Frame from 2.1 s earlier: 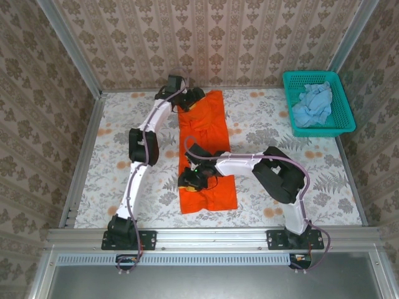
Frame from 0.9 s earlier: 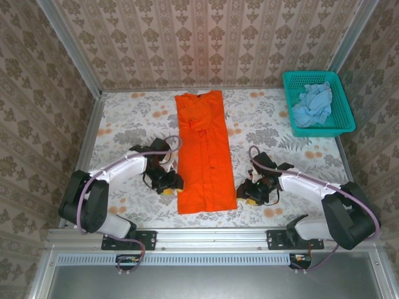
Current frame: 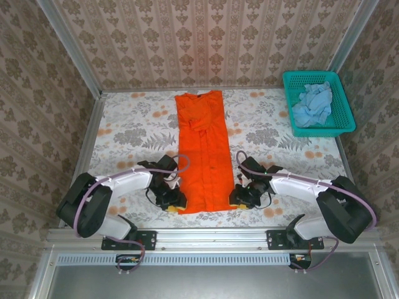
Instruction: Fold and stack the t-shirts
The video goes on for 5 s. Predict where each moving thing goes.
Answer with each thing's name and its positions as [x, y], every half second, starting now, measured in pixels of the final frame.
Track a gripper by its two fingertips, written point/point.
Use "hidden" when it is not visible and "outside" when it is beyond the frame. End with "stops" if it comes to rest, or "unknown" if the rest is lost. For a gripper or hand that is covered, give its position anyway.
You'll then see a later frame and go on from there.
orange t-shirt: [204, 153] [204, 153] [205, 156] [204, 144] [204, 136] [203, 133] [203, 133] [203, 135] [204, 142] [206, 149] [206, 149]
robot's left gripper: [177, 210]/[184, 209] [180, 211]/[180, 211] [176, 210]/[176, 210] [180, 181]/[180, 181] [182, 139]/[182, 139] [180, 139]/[180, 139] [169, 136]/[176, 131] [187, 163]/[193, 161] [180, 181]/[185, 179] [189, 157]/[195, 156] [185, 150]/[190, 148]
robot's right gripper: [231, 205]/[237, 207] [234, 204]/[234, 204] [235, 210]/[236, 210] [228, 176]/[229, 176] [222, 139]/[223, 139] [228, 136]/[229, 137] [231, 133]/[238, 141] [221, 166]/[223, 168] [225, 181]/[227, 183] [226, 157]/[229, 160] [223, 150]/[224, 151]

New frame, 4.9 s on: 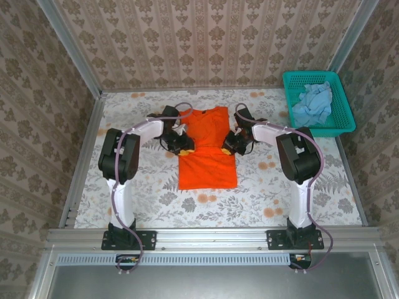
orange t-shirt: [206, 149] [206, 149] [206, 149] [205, 148] [204, 148] [204, 148] [205, 149] [210, 155] [211, 154] [209, 147] [207, 137]
robot's left gripper: [188, 153]/[193, 151] [180, 139]/[187, 137] [198, 158]/[201, 158] [182, 150]/[186, 150] [170, 157]/[180, 155] [171, 190]/[180, 185] [176, 188]/[179, 186] [179, 186]/[179, 186] [175, 189]/[175, 189] [185, 133]/[185, 133] [182, 114]/[186, 111]
robot's right gripper: [223, 151]/[224, 151] [223, 150]/[225, 152] [224, 151]/[229, 154] [225, 154]/[229, 157] [228, 155]/[237, 162] [228, 184]/[238, 188] [228, 185]/[232, 186] [233, 189]/[233, 189] [234, 197]/[235, 197] [231, 144]/[232, 144] [230, 117]/[235, 123]

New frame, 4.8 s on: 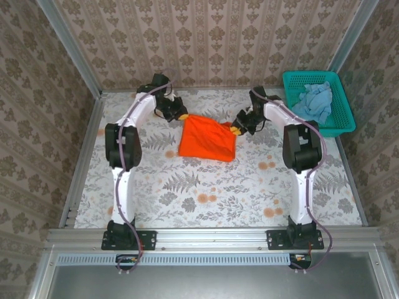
orange t-shirt: [208, 138] [206, 134] [206, 135] [202, 144] [198, 154] [197, 153] [191, 151] [188, 150] [185, 141] [162, 120] [144, 113]
robot's left gripper: [187, 117]/[187, 116] [174, 115]/[179, 110] [197, 133]/[202, 131] [188, 157]/[193, 155] [169, 148]/[180, 144] [173, 144]/[175, 143] [160, 142]/[171, 136] [158, 159]/[173, 153] [164, 147]/[164, 147] [142, 117]/[142, 117] [124, 111]/[124, 111]
robot's right gripper: [232, 131]/[233, 132] [231, 114]/[236, 120] [215, 145]/[217, 147] [215, 156]/[218, 158] [208, 140]/[213, 144] [203, 131]/[206, 133] [212, 122]/[218, 127] [224, 118]/[233, 124] [235, 140]/[244, 144] [245, 151]/[255, 156] [245, 148]/[255, 153]

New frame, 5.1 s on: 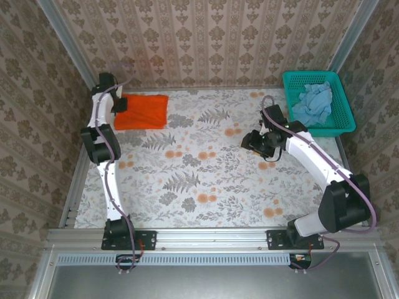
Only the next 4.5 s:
orange t-shirt: [141, 112] [132, 109] stops
robot's left gripper: [120, 110]/[120, 110] [110, 102]/[110, 102] [94, 103]/[113, 104] [122, 78]/[140, 70] [138, 127]/[160, 124] [105, 160]/[127, 152] [113, 154]/[134, 149] [115, 147]/[137, 145] [122, 142]/[143, 142] [122, 141]/[143, 141]
robot's right gripper: [244, 147]/[253, 152] [242, 145]/[251, 150] [242, 143]/[251, 149] [256, 128]/[270, 136] [273, 126]/[295, 135] [272, 139]/[295, 143] [264, 147]/[286, 147] [270, 140]/[292, 142] [267, 148]/[288, 148] [266, 135]/[287, 134]

